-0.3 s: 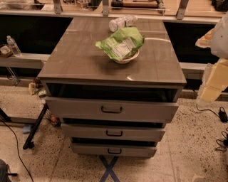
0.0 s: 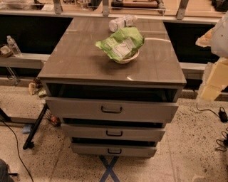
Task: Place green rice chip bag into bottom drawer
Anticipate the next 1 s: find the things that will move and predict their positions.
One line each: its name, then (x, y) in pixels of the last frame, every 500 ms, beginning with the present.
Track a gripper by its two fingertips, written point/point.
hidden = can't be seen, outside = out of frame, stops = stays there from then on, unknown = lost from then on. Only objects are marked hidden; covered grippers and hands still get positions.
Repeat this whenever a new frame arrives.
robot gripper: (202, 103)/(196, 43) (192, 96)/(184, 38) (170, 84)/(156, 33)

